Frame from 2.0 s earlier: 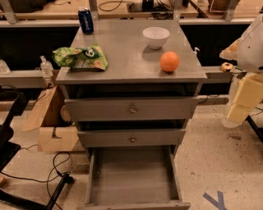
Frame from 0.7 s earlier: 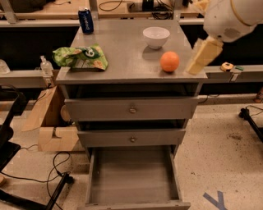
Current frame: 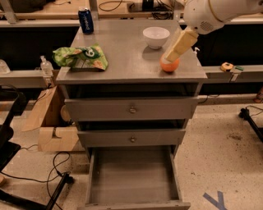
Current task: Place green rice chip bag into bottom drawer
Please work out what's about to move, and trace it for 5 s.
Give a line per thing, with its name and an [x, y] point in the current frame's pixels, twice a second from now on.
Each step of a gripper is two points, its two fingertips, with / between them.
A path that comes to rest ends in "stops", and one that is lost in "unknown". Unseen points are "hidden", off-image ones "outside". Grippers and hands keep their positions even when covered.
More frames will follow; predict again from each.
green rice chip bag: [81, 58] [81, 58] [81, 58] [81, 58] [81, 58] [81, 58] [81, 58] [80, 57] [78, 57] [84, 52] [100, 42]
robot gripper with yellow fingers: [165, 62]/[171, 0] [147, 55]/[150, 0] [126, 50]/[125, 0] [110, 51]/[110, 2] [105, 55]/[103, 8] [93, 60]/[90, 21] [82, 64]/[76, 34] [81, 61]/[77, 46] [80, 59]/[78, 50] [86, 53]/[83, 45] [101, 43]/[99, 35]

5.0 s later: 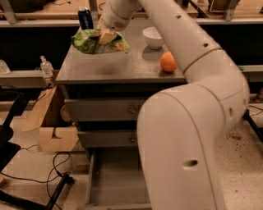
green rice chip bag: [100, 42] [108, 44] [110, 51] [110, 60] [107, 70] [104, 96] [106, 112] [104, 116] [101, 132] [111, 160] [115, 171]
robot gripper with yellow fingers: [101, 43]/[99, 35] [111, 45]/[107, 36] [114, 52]/[109, 41] [114, 60]/[109, 48] [110, 71]/[105, 59] [107, 97]/[104, 85] [106, 112]/[104, 103] [105, 117]/[103, 108] [102, 133]/[101, 124] [113, 162]/[111, 153] [118, 173]/[116, 165]

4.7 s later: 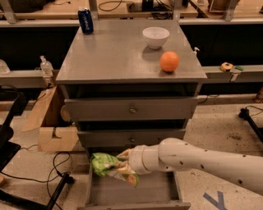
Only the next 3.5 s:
green rice chip bag: [114, 168] [116, 173] [120, 173] [126, 171] [133, 169] [134, 169] stops
robot gripper with yellow fingers: [117, 170]/[115, 162] [118, 174]/[117, 167] [122, 174]/[120, 167] [127, 171]/[126, 165] [134, 169]/[134, 164] stops

